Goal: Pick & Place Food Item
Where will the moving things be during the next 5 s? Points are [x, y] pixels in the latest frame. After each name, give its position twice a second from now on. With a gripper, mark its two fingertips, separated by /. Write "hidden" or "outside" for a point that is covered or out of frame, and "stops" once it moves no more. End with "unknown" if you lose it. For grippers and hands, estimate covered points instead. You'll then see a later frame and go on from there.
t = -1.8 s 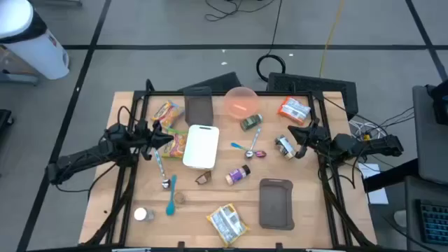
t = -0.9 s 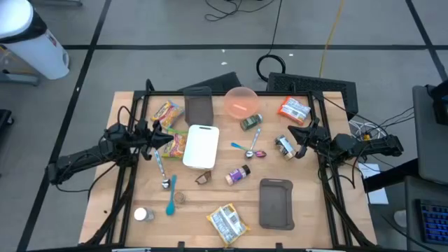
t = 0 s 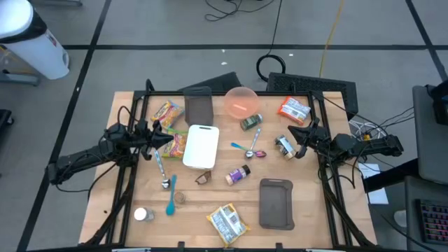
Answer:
robot's left gripper: [174, 139]/[174, 139] [174, 139]/[174, 139] [174, 139]/[174, 139] [173, 133]/[173, 133] [156, 108]/[156, 108] [136, 99]/[135, 100] [150, 81]/[148, 87] [183, 93]/[184, 98] [173, 91]/[177, 94] [152, 68]/[159, 69] [163, 75]/[169, 75]
robot's right gripper: [284, 130]/[284, 130] [285, 130]/[285, 130] [296, 122]/[296, 122] [263, 119]/[263, 119] [243, 113]/[243, 113] [241, 113]/[241, 112] [233, 112]/[235, 104] [233, 123]/[234, 114] [242, 127]/[241, 120] [242, 119]/[242, 112] [243, 113]/[244, 108]

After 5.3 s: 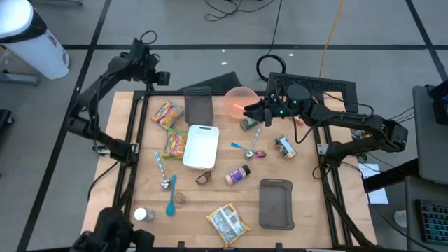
robot's left gripper: [161, 81]/[167, 82] [161, 89]/[167, 90] [163, 96]/[168, 98] [165, 99]/[171, 100] [165, 100]/[172, 101] [164, 105]/[171, 106] [164, 103]/[171, 104] [165, 105]/[172, 106] [165, 107]/[171, 107] [167, 107]/[167, 107] [161, 97]/[161, 97]

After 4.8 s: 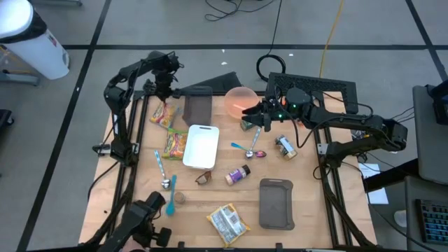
colorful snack bag: [165, 114] [163, 100] [184, 94] [205, 90] [215, 91] [220, 91] [221, 90] [221, 90] [221, 89] [226, 98] [234, 114]
robot's left gripper: [163, 104]/[163, 104] [158, 88]/[159, 88] [181, 80]/[181, 80] [204, 76]/[204, 76] [217, 81]/[217, 81] [218, 80]/[218, 80] [218, 77]/[219, 77] [218, 77]/[218, 77] [219, 77]/[219, 77] [220, 68]/[222, 70] [220, 67]/[220, 73]
robot's right gripper: [242, 117]/[242, 112] [242, 116]/[242, 111] [241, 108]/[241, 101] [238, 94]/[241, 83] [227, 103]/[231, 92] [228, 97]/[234, 87] [229, 96]/[233, 88] [230, 95]/[232, 91] [231, 93]/[231, 93] [236, 93]/[236, 93] [245, 103]/[245, 103]

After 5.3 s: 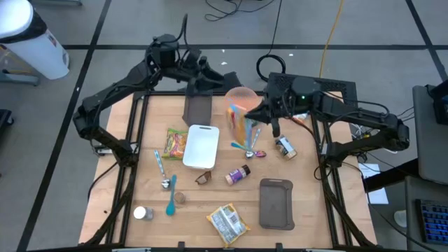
colorful snack bag: [239, 124] [237, 126] [237, 134] [243, 139] [247, 142] [245, 132] [245, 104] [253, 100] [260, 99] [259, 113] [257, 127]
robot's left gripper: [225, 80]/[223, 87] [234, 105]/[230, 111] [238, 110]/[232, 117] [241, 121]/[235, 128] [242, 121]/[239, 126] [239, 104]/[236, 107] [226, 74]/[227, 74] [239, 70]/[238, 68] [242, 75]/[239, 76] [249, 96]/[245, 100] [251, 103]/[246, 107]
robot's right gripper: [245, 116]/[245, 116] [243, 125]/[243, 125] [243, 132]/[243, 132] [245, 133]/[245, 133] [247, 133]/[247, 133] [244, 128]/[244, 128] [252, 87]/[252, 87] [264, 66]/[264, 66] [266, 95]/[266, 95] [267, 113]/[267, 113] [263, 120]/[263, 120]

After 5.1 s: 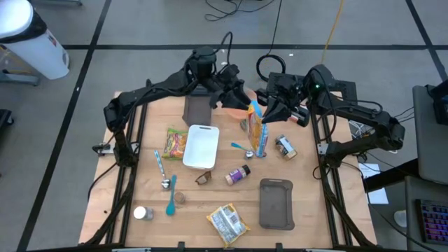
colorful snack bag: [257, 130] [257, 131] [257, 132] [257, 136] [257, 136] [253, 129] [255, 136] [255, 141] stops
robot's left gripper: [252, 106]/[247, 110] [254, 105]/[250, 109] [253, 107]/[252, 108] [253, 112]/[253, 113] [254, 111]/[254, 111] [254, 103]/[254, 103] [253, 99]/[253, 99] [245, 88]/[245, 88] [221, 90]/[221, 90] [211, 120]/[211, 121] [204, 130]/[205, 132]
robot's right gripper: [262, 121]/[262, 121] [262, 123]/[262, 123] [262, 124]/[262, 124] [262, 124]/[262, 124] [261, 124]/[261, 124] [262, 115]/[258, 113] [265, 109]/[255, 105] [263, 103]/[254, 98] [249, 117]/[245, 111] [252, 125]/[251, 115] [260, 146]/[259, 136]

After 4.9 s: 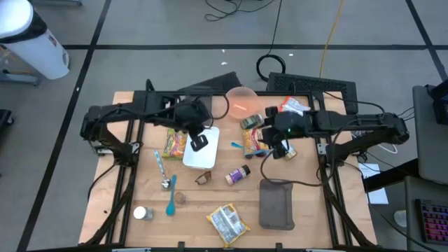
colorful snack bag: [255, 141] [255, 141] [255, 141] [255, 141] [255, 141] [257, 141] [256, 138] [248, 130] [246, 135] stops
robot's left gripper: [205, 128]/[205, 129] [205, 137]/[205, 138] [218, 145]/[218, 146] [226, 141]/[226, 142] [226, 139]/[226, 140] [226, 138]/[226, 139] [229, 135]/[229, 137] [238, 130]/[237, 141] [237, 125]/[237, 137] [237, 124]/[236, 134] [233, 123]/[233, 133]
robot's right gripper: [257, 141]/[256, 131] [264, 161]/[266, 153] [266, 154]/[271, 150] [266, 152]/[270, 148] [263, 153]/[267, 149] [262, 149]/[262, 149] [258, 130]/[258, 130] [252, 129]/[252, 129] [246, 130]/[246, 130] stops

